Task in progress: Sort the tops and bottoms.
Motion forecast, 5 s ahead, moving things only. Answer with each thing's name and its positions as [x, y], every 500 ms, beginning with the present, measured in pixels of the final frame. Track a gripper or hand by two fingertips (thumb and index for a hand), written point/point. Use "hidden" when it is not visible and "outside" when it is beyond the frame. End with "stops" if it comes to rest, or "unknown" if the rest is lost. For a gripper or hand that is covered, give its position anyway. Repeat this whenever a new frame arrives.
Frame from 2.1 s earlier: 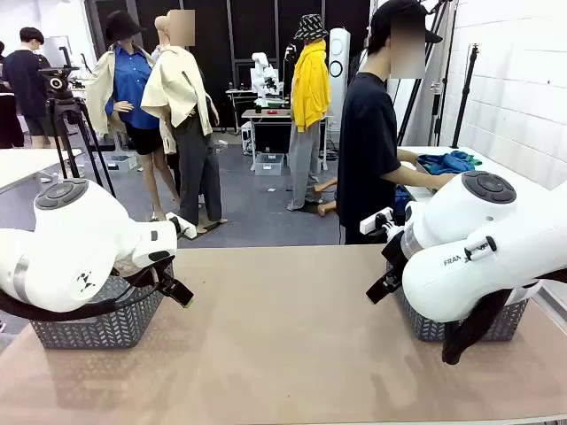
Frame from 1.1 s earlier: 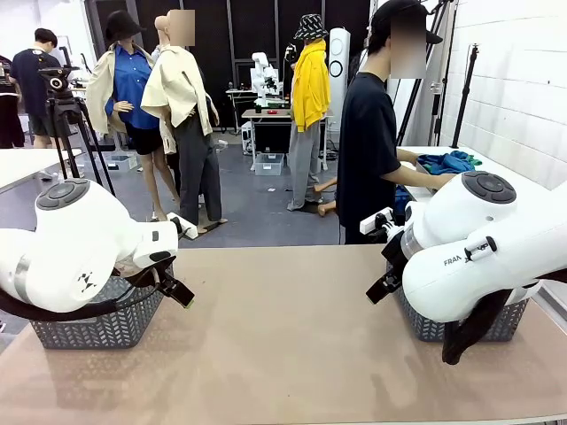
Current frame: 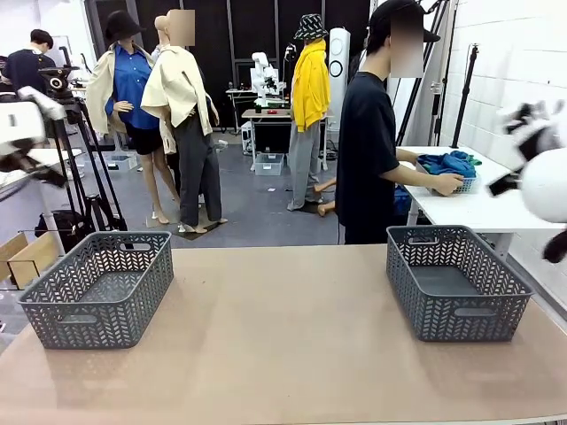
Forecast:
white perforated plastic basket: [446, 178] [442, 178] [424, 179] [407, 181] [383, 183] [338, 190] [308, 204] [297, 220] [285, 236] [278, 245] [277, 243]
green garment with white print: [462, 161] [458, 162] [441, 165] [423, 167] [398, 171] [343, 180] [307, 193] [297, 208] [287, 225] [280, 240] [276, 255]
bright blue garment: [446, 166] [442, 166] [424, 167] [405, 168] [381, 169] [335, 174] [308, 184] [298, 195] [285, 211] [277, 222] [274, 238]
hand on the left: [462, 176]/[462, 183] [455, 177]/[455, 184] [425, 176]/[425, 183] [395, 174]/[396, 182] [359, 173]/[360, 182] [301, 176]/[301, 185] [271, 180]/[268, 189] [256, 191]/[252, 202] [239, 209]/[235, 220] [228, 220]/[225, 231] [223, 228]/[222, 238]
hand on the right: [423, 158]/[430, 164] [420, 158]/[426, 164] [408, 156]/[415, 162] [397, 154]/[403, 161] [384, 155]/[391, 162] [367, 167]/[374, 176] [351, 183]/[352, 194] [347, 198]/[346, 210] [333, 209]/[338, 221] [327, 218]/[331, 228] [333, 227]/[335, 237]
robot's left gripper: [62, 187]/[25, 169] outside outside outside stops
robot's right gripper: [535, 179]/[496, 194] outside outside stops

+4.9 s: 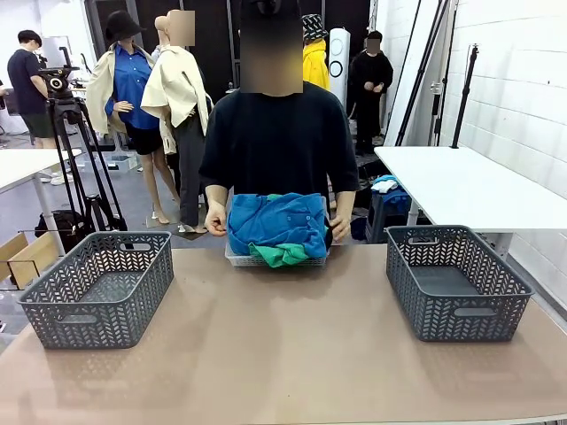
white perforated plastic basket: [276, 243] [277, 243] [276, 251] [273, 228] [270, 178] [272, 175] [273, 180] [283, 182] [321, 175] [332, 177] [362, 183]
navy garment: hidden [284, 283] [283, 292] [283, 300] stops
green garment with white print: [278, 250] [268, 275] [266, 290] [268, 295] stops
bright blue garment: [276, 226] [265, 285] [261, 309] stops
hand on the left: [224, 223]/[223, 234] [218, 246]/[217, 257] [213, 254]/[210, 266] [207, 228]/[209, 242] [208, 187]/[218, 201] [218, 184]/[225, 193] [219, 189]/[226, 199] [231, 188]/[238, 200] [277, 172]/[284, 183] [288, 168]/[297, 179] [317, 176]/[325, 185]
hand on the right: [331, 222]/[334, 232] [338, 246]/[340, 258] [340, 255]/[344, 266] [340, 225]/[344, 236] [334, 181]/[331, 192] [327, 185]/[317, 193] [326, 187]/[315, 197] [332, 187]/[325, 198] [361, 178]/[365, 191] [370, 171]/[369, 185] [380, 163]/[384, 172]

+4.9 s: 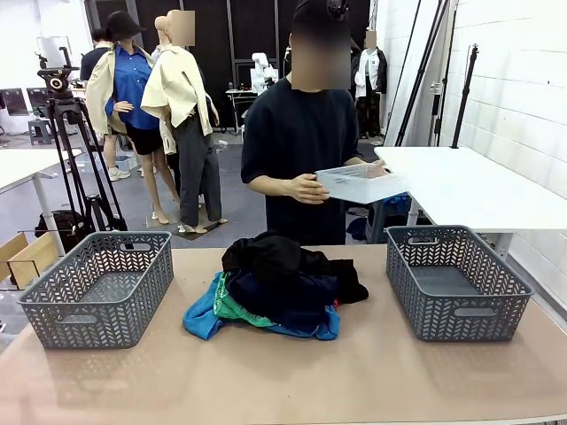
white perforated plastic basket: [361, 182] [366, 185] [370, 187] [378, 189] [415, 183] [442, 179] [449, 178] stops
hand on the left: [315, 176]/[323, 185] [323, 177]/[332, 186] [330, 177]/[340, 188] [342, 178]/[353, 188] [387, 177]/[399, 185] [423, 177]/[436, 183] [441, 178]/[455, 184] [451, 177]/[460, 182] [412, 175]/[414, 182] [340, 218]/[341, 225] [265, 236]/[262, 246]
hand on the right: [379, 163]/[383, 172] [383, 165]/[388, 174] [387, 167]/[393, 177] [395, 167]/[403, 180] [419, 162]/[434, 170] [436, 159]/[453, 163] [440, 162]/[454, 164] [444, 155]/[455, 152] [409, 169]/[415, 176] [384, 223]/[389, 231] [358, 236]/[362, 244]

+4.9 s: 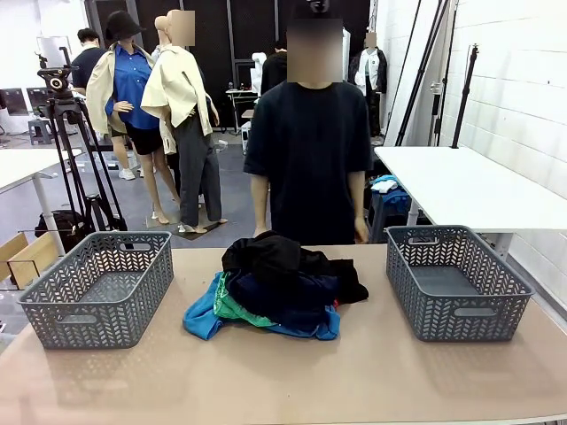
hand on the left: [267, 235]/[263, 244] [260, 240]/[257, 250] [253, 245]/[250, 256] [238, 247]/[236, 258] [232, 248]/[230, 258] [232, 247]/[230, 258] [234, 247]/[232, 258] stops
hand on the right: [359, 235]/[363, 243] [355, 240]/[359, 249] [352, 245]/[355, 255] [340, 246]/[343, 256] stops
robot's left gripper: outside outside outside outside [11, 200]/outside [141, 171]/[119, 154] [215, 222]/[205, 205] [234, 235]/[223, 218] [238, 240]/[227, 224] [260, 251]/[249, 235] [261, 255]/[250, 239]

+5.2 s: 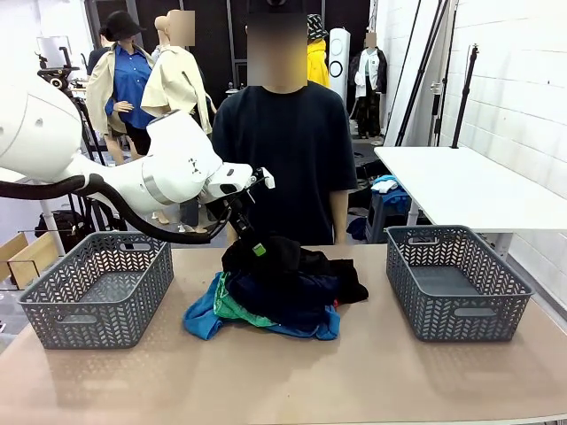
black garment: [291, 264] [291, 264] [290, 262] [281, 236] [266, 178] [250, 121] [229, 107] [253, 110] [233, 106] stops
navy garment: [283, 299] [283, 299] [283, 299] [281, 305] [275, 318] [270, 331] stops
hand on the right: [337, 244]/[340, 255] [337, 244]/[340, 255] [337, 244]/[340, 255] [337, 244]/[340, 255] [336, 244]/[339, 255] [336, 244]/[339, 255] [318, 205]/[320, 213] [434, 139]/[446, 146] [425, 194]/[443, 208] [422, 193]/[439, 207] [419, 193]/[436, 207]
robot's left gripper: [261, 253]/[252, 241] [259, 251]/[256, 247] [260, 249]/[260, 249] [252, 195]/[251, 194] [250, 75]/[250, 74] outside outside stops

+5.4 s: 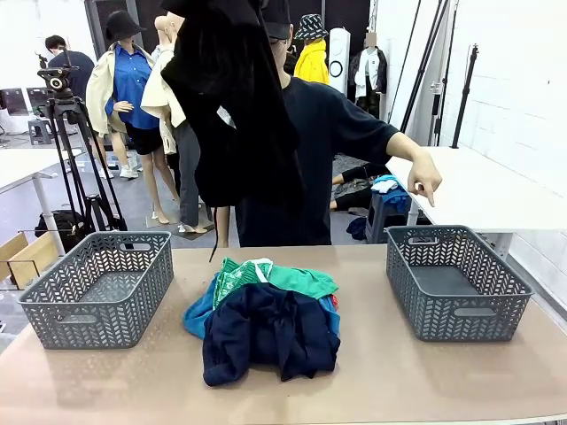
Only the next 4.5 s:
black garment: [232, 105] [301, 112] [461, 119] [470, 204] [475, 240] [476, 248] [473, 264] [469, 286] [468, 296] [468, 297]
hand on the left: [227, 250]/[223, 259] [238, 249]/[236, 259] [239, 249]/[237, 259] [240, 249]/[237, 259] [240, 249]/[237, 259] [240, 249]/[237, 259] outside outside outside outside
robot's left gripper: outside outside outside [482, 66]/[482, 65] [486, 124]/[485, 123] [480, 136]/[480, 136] [478, 164]/[477, 164] [459, 227]/[459, 226] [458, 250]/[456, 248] [470, 242]/[452, 230]

